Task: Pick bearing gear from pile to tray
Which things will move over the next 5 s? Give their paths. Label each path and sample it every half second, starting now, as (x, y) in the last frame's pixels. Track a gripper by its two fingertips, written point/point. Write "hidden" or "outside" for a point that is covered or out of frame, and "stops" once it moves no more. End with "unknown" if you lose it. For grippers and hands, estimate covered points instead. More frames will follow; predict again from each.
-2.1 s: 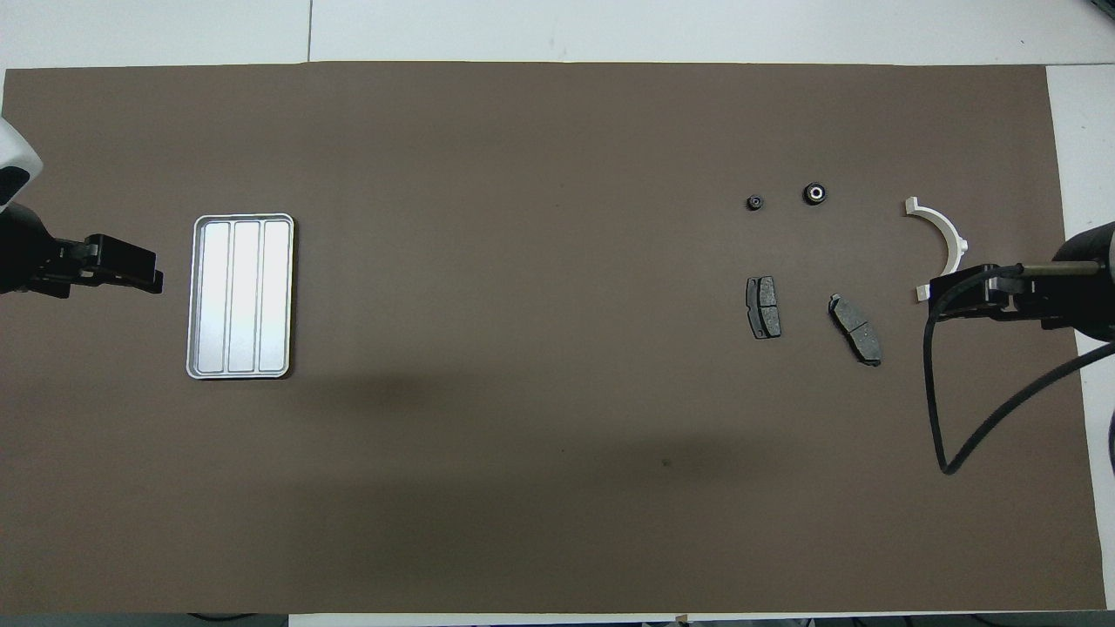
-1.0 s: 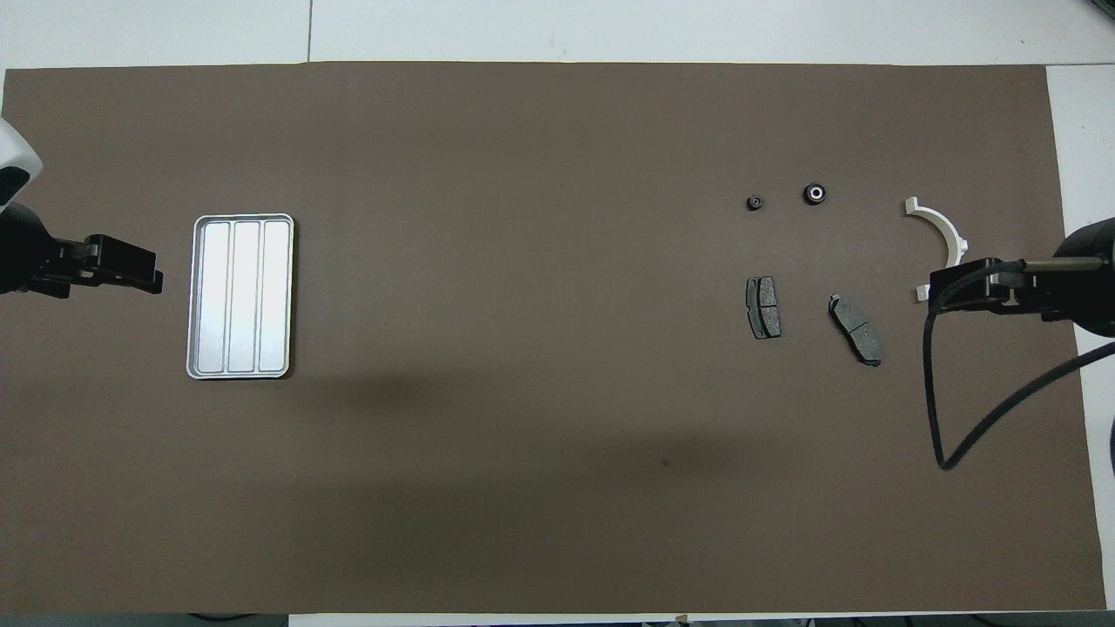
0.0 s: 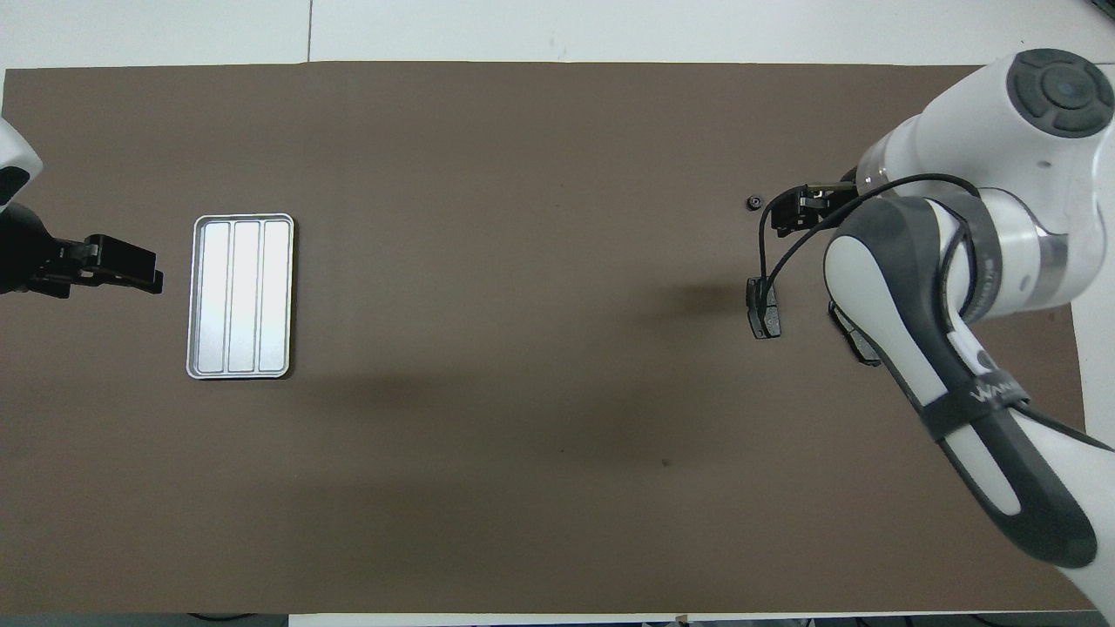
robot's left gripper: (151, 281)/(62, 286) (151, 281)/(62, 286) (151, 281)/(62, 286) (151, 281)/(62, 286) (151, 281)/(62, 286) (151, 281)/(62, 286) (151, 281)/(62, 286) (151, 281)/(62, 286) (151, 281)/(62, 286) (169, 283)/(80, 285) (176, 282)/(87, 294)
robot's right gripper: (832, 221)/(767, 217) (791, 205)/(731, 195) (782, 197)/(730, 186) (778, 203)/(731, 192) (763, 206)/(741, 201) (761, 206)/(747, 202) (764, 218)/(746, 214) (534, 294)/(517, 282) (483, 312)/(470, 302) (490, 307)/(478, 298) (516, 312)/(489, 291)

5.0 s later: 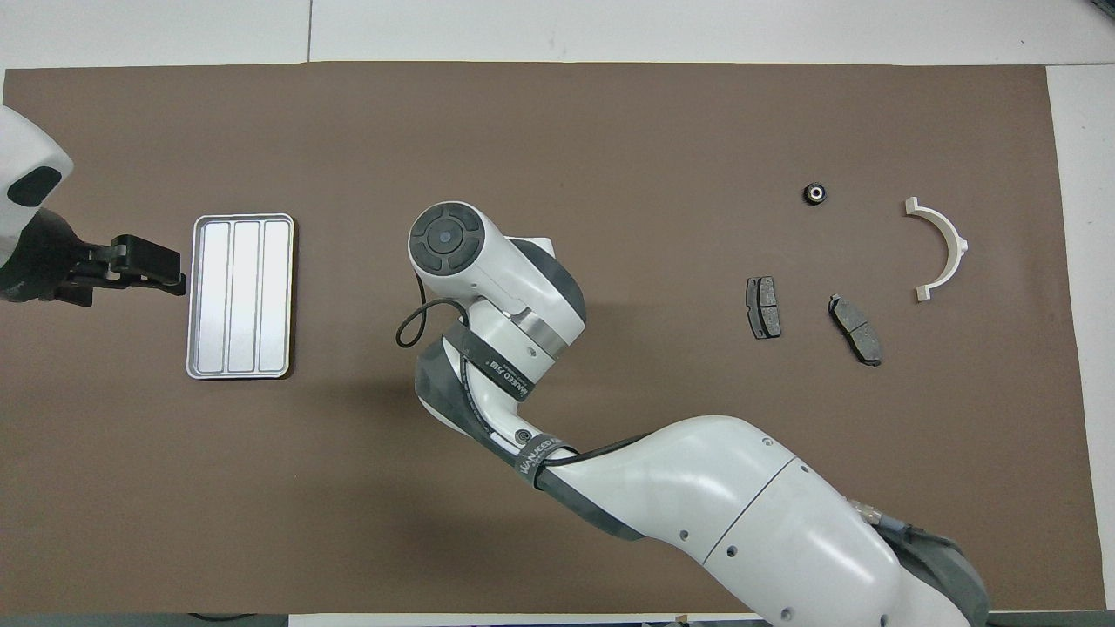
small black bearing gear: hidden (490, 307) (490, 307) hidden hidden hidden (239, 331) stops
robot's left gripper: (175, 282)/(87, 294) (326, 256)/(256, 292) (497, 260)/(445, 297) (507, 287)/(464, 316) (502, 294)/(473, 314) (477, 297)/(464, 306) (313, 323)/(296, 328) (225, 330)/(209, 333) (241, 330)/(226, 332) (237, 331)/(222, 333) (248, 328)/(212, 335)
robot's right gripper: (515, 312)/(488, 292) (725, 202)/(653, 176) (898, 172)/(828, 164) (860, 198)/(798, 188) (851, 199)/(792, 189) (854, 201)/(796, 190) (847, 204)/(799, 195) (827, 200)/(806, 196) (836, 207)/(814, 204) (814, 221)/(785, 217) (578, 295)/(552, 282)

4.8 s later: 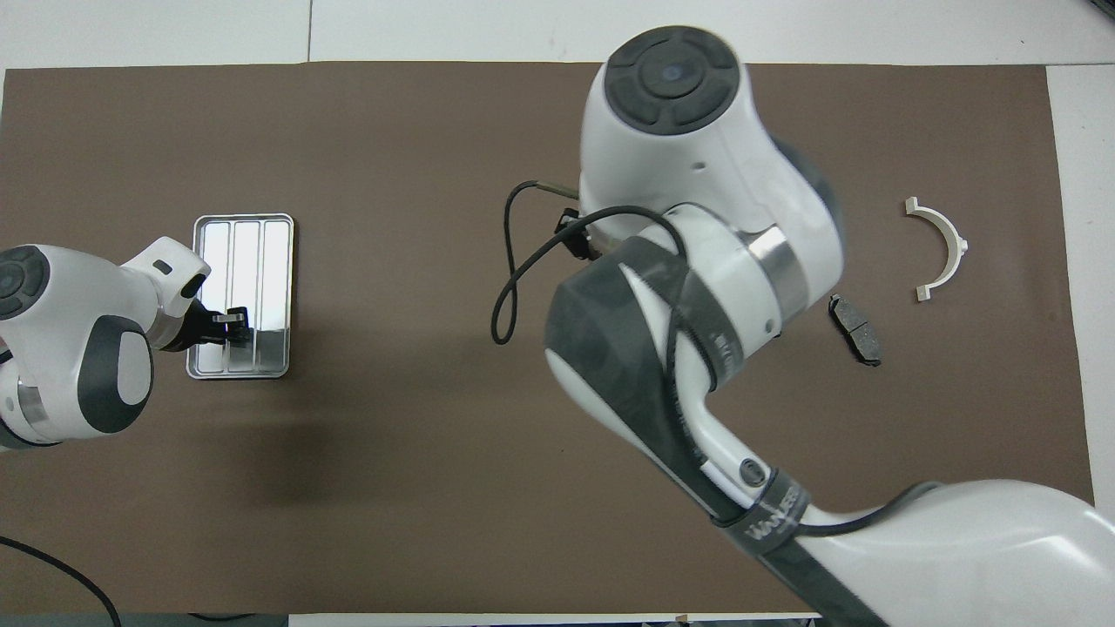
larger black bearing gear with silver centre: hidden hidden hidden hidden hidden (498, 308) (498, 308) (498, 308) hidden (333, 266) (260, 273)
robot's left gripper: (240, 330)/(222, 334) (253, 319)/(203, 331) (283, 305)/(222, 323) (307, 300)/(247, 322) (393, 285)/(338, 316) (516, 273)/(466, 305) (512, 282)/(472, 308) (515, 289)/(479, 312) (493, 298)/(475, 310) (258, 256)/(235, 263) (243, 267)/(221, 272)
robot's right gripper: (656, 272)/(628, 261) (529, 311)/(507, 297) (504, 316)/(486, 303) (522, 315)/(492, 294) (614, 237)/(558, 198) (707, 208)/(641, 179) (744, 196)/(674, 179) (847, 181)/(774, 185) (942, 191)/(862, 203) (1019, 242)/(926, 253) (1060, 290)/(958, 298)

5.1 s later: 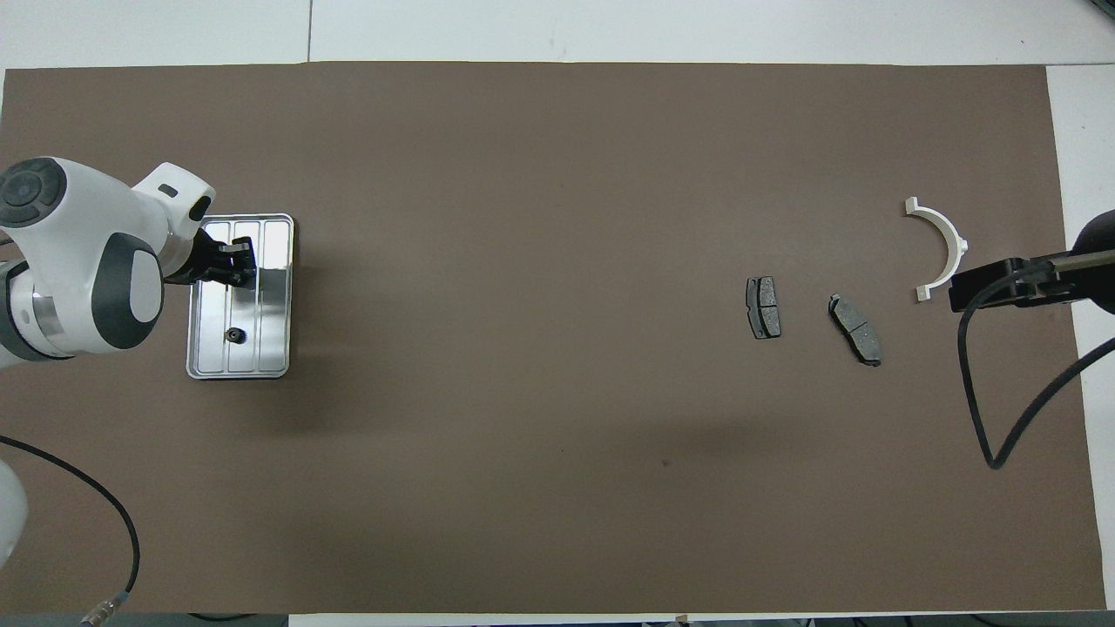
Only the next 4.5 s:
robot's left gripper: (247, 269)/(226, 275) (241, 266)/(192, 279) (142, 296)/(62, 320) (146, 304)/(65, 326) (170, 277)/(88, 295) (164, 278)/(79, 296) (160, 276)/(74, 295) (148, 267)/(58, 286) stops

